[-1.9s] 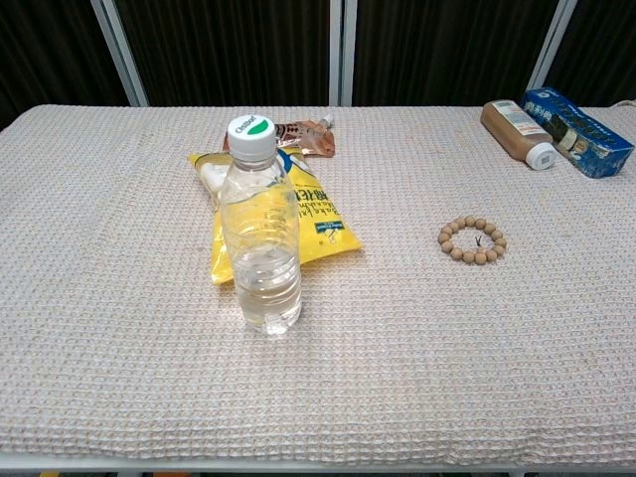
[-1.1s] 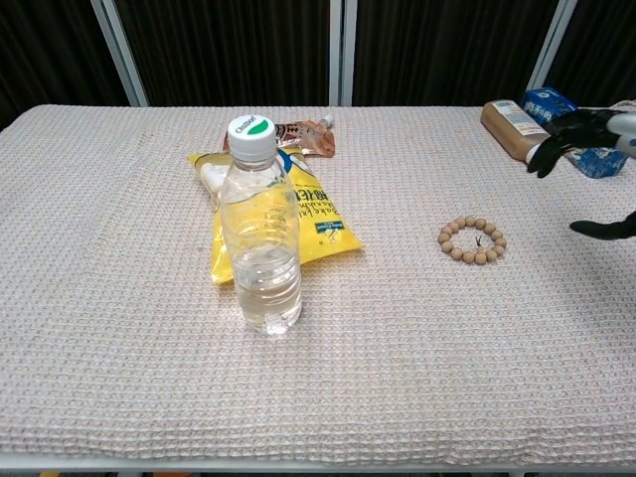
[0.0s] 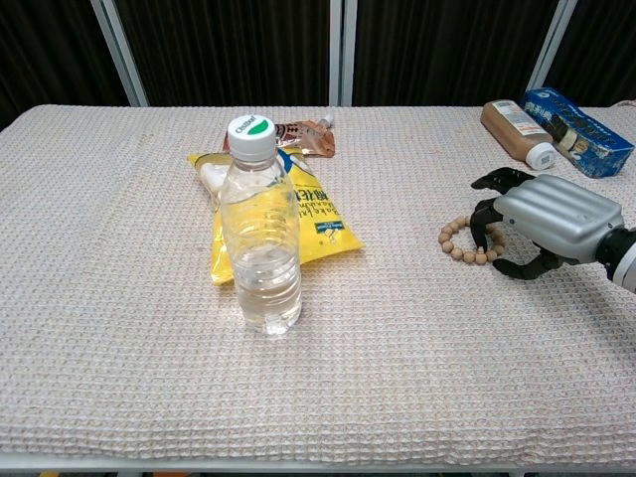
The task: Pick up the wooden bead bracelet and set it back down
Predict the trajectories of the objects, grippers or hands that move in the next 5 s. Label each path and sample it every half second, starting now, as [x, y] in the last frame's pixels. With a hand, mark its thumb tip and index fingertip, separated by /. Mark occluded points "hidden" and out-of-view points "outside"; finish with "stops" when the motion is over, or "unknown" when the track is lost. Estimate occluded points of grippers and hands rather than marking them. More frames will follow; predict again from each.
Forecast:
wooden bead bracelet: [472, 240] [477, 238] [492, 179] [518, 130] [509, 128] [481, 139] [448, 152] [439, 164] [433, 175] [428, 176] [437, 174]
right robot hand: [494, 262]/[484, 249] [495, 249]/[492, 241] [522, 175]/[511, 168] [557, 121]/[538, 131] [548, 111]/[507, 125] [515, 119]/[477, 144] [479, 139]/[448, 167] [471, 150]/[439, 174] [461, 172]/[433, 185] [458, 173]/[429, 181] [474, 145]/[411, 155]

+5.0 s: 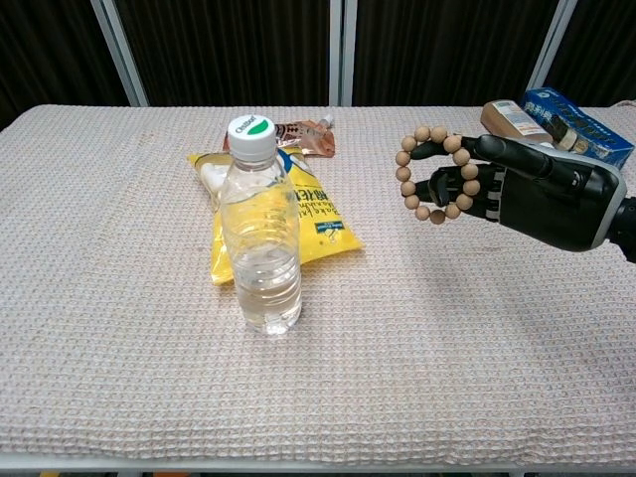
wooden bead bracelet: [437, 174] [425, 186] [418, 194] [424, 190] [430, 177] [429, 182] [438, 189] [444, 189] [446, 181] [449, 159] [476, 153]
right robot hand: [474, 145]/[411, 155] [445, 161]/[411, 177] [447, 175]/[419, 191] [458, 175]/[427, 190] [460, 153]/[415, 163] [459, 158]/[414, 169] [466, 166]/[433, 187] [473, 162]/[443, 189] [480, 155]/[446, 177] [488, 137]/[440, 140] [503, 138]/[460, 137]

